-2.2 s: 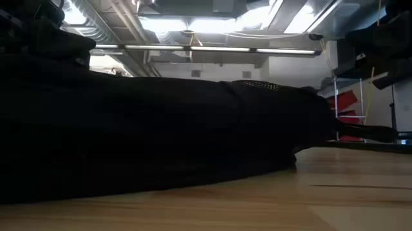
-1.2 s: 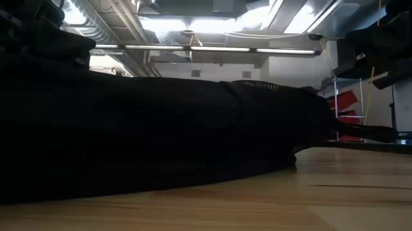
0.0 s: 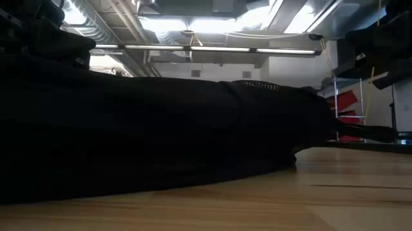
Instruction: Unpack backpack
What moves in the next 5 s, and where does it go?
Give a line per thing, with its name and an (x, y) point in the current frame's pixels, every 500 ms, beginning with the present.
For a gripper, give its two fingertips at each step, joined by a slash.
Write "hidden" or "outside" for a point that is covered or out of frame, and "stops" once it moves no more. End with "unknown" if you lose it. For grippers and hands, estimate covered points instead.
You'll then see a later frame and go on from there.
robot's left gripper: (95, 48)/(95, 48) (95, 48)/(95, 48) (95, 48)/(95, 48) (95, 48)/(95, 48) (99, 46)/(99, 46) (103, 44)/(103, 44) (115, 38)/(114, 36) (147, 32)/(144, 16) (211, 32)/(218, 21) (262, 58)/(277, 65) (201, 12)/(196, 4)
robot's right gripper: (349, 33)/(349, 33) (349, 33)/(349, 33) (346, 36)/(346, 36) (343, 39)/(343, 39) (343, 39)/(343, 39) (341, 31)/(341, 31) (336, 34)/(336, 34) (331, 27)/(331, 27) (326, 36)/(326, 36) (322, 55)/(322, 55) (322, 60)/(322, 60)

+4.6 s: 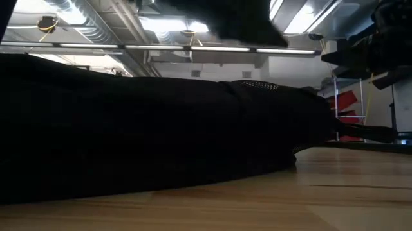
black backpack: (151, 128) (151, 128) (151, 128) (151, 128) (151, 128) (147, 123) (143, 119) (186, 104) (259, 84) (292, 68) (280, 63)
robot's left gripper: (269, 38)/(285, 41) (166, 3)/outside outside outside outside outside outside (134, 69)/(133, 69) (240, 27)/(241, 25) outside outside
robot's right gripper: (322, 55)/(322, 55) (320, 58)/(320, 58) (313, 63)/(313, 63) (312, 60)/(312, 60) (312, 59)/(312, 59) (312, 59)/(312, 59) (314, 52)/(314, 52) outside outside outside outside

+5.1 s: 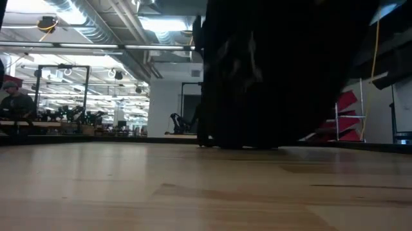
black backpack: (277, 63) (238, 65) (250, 68) (265, 66) (262, 73) (244, 78) (257, 73) (263, 73) (280, 72) (300, 70) (285, 71)
robot's right gripper: outside outside outside outside outside outside (309, 39)/(309, 39) (261, 88)/(261, 88) (274, 90)/(274, 90) (310, 85)/(310, 85) (312, 78)/(312, 78)

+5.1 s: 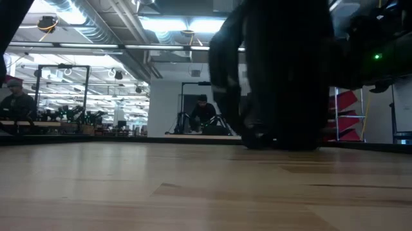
black backpack: (281, 72) (263, 78) (258, 90) (253, 101) (253, 109) (263, 111) (270, 113) stops
robot's left gripper: outside (230, 17)/(232, 18) (191, 74)/(193, 75) (185, 100)/(195, 105) (183, 97)/(194, 104) (200, 116)/(209, 122) (212, 128)/(220, 134) (202, 117)/(208, 120) (184, 111)/(195, 111) (205, 74)/(211, 79) (241, 28)/(264, 17)
robot's right gripper: (312, 78)/(312, 78) (306, 43)/(306, 43) outside (327, 8)/(322, 15) (303, 61)/(299, 63) (306, 61)/(300, 64) (311, 61)/(301, 64) (313, 61)/(302, 64) (316, 59)/(302, 64) (327, 54)/(315, 55) (378, 6)/(356, 17)

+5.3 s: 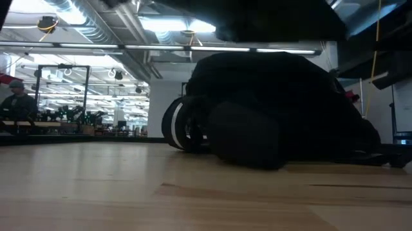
black backpack: (270, 111) (270, 111) (269, 112) (269, 113) (268, 114) (267, 114) (266, 114) (266, 114) (266, 114) (264, 114) (256, 116)
robot's left gripper: (302, 37)/(342, 37) (326, 53)/(358, 67) (327, 81)/(338, 92) (329, 92)/(330, 93) (314, 89)/(315, 90) (315, 89)/(315, 89) (315, 89)/(315, 90) (315, 88)/(316, 88) (314, 84)/(315, 85) (302, 84)/(302, 85) (269, 65)/(269, 66)
robot's right gripper: (402, 39)/(375, 46) (399, 46)/(374, 53) (395, 45)/(372, 51) (394, 45)/(372, 51) (379, 57)/(363, 58) (343, 99)/(333, 89) (332, 113)/(323, 99) (332, 114)/(326, 106) (329, 110)/(329, 109) (328, 109)/(328, 109) (329, 105)/(329, 105)

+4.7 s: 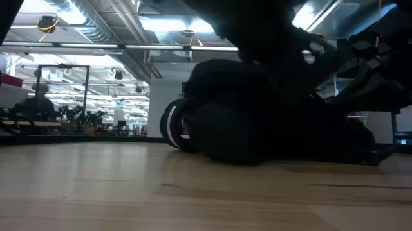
black backpack: (263, 114) (252, 117) (252, 117) (252, 117) (250, 117) (250, 117) (250, 117) (251, 117) (259, 115) (268, 112) (283, 111)
robot's left gripper: (299, 66)/(299, 66) (255, 77)/(255, 77) (262, 70)/(263, 70) (265, 68)/(266, 68) (270, 64)/(270, 64) (275, 58)/(275, 59) (275, 57)/(275, 57) (275, 57)/(275, 57) (266, 56)/(266, 56) (232, 53)/(232, 53) (211, 54)/(211, 54)
robot's right gripper: (328, 108)/(328, 108) (329, 104)/(329, 104) (326, 90)/(313, 77) (299, 107)/(292, 98) (298, 102)/(293, 97) (312, 97)/(295, 86) (299, 111)/(288, 102) (305, 130)/(297, 123) (315, 142)/(315, 141) (336, 135)/(336, 135) (369, 127)/(369, 127)

